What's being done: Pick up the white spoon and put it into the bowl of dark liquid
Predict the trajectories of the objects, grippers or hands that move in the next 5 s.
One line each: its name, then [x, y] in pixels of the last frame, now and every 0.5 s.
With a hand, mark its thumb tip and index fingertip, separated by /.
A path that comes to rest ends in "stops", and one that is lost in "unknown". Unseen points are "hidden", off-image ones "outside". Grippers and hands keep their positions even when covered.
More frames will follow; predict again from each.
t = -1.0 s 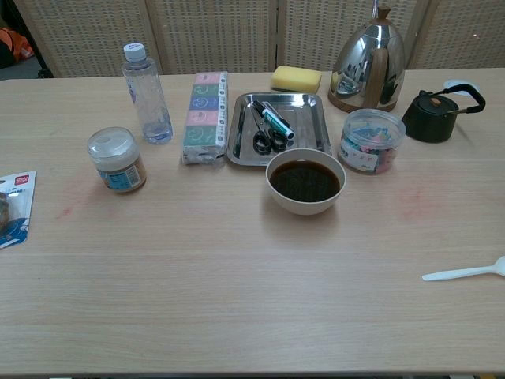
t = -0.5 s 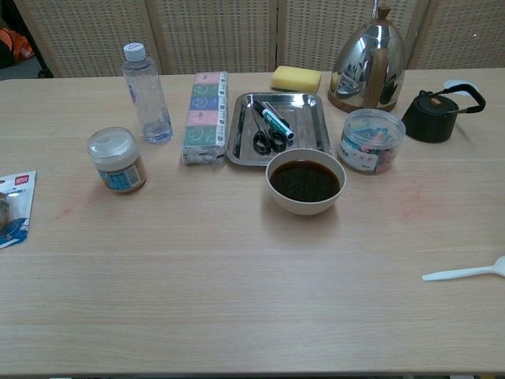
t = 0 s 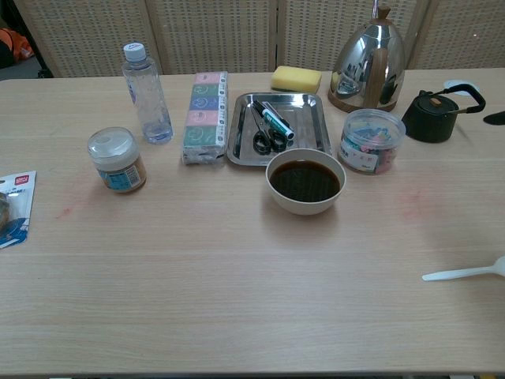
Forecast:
white plastic spoon: [474, 271] [474, 271] [474, 271] [476, 276] [476, 276] [475, 263] [465, 228] [423, 126] [305, 111] [264, 140] [275, 155]
five-fingered robot hand: outside [483, 262]/[469, 246] [473, 280]/[460, 267] [457, 280]/[446, 268] [456, 282]/[446, 271] [453, 277]/[446, 269] [446, 238]/[439, 229] [410, 120]/[403, 108] [293, 97]/[288, 90] [246, 126]/[241, 121] [259, 144]/[256, 139]

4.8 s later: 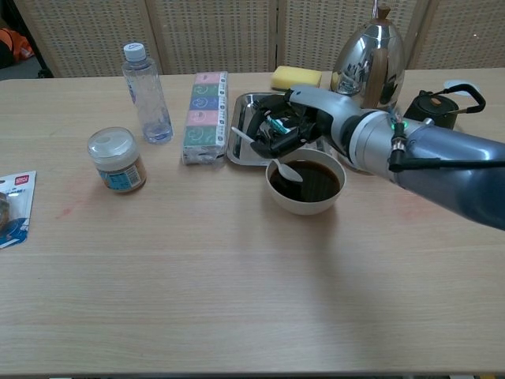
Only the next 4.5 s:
white plastic spoon: [268, 156] [286, 155] [299, 162] [297, 171] [292, 157] [296, 165] [295, 163] [307, 161] [307, 167] [283, 178]
five-fingered robot hand: [252, 144]/[249, 139] [270, 144]/[267, 138] [286, 152]/[283, 146] [284, 160]/[281, 154] [280, 146]/[278, 139] [287, 154]/[284, 147] [287, 151]/[284, 145] [300, 149]/[297, 142] [301, 157]/[297, 151] [302, 149]/[296, 84]

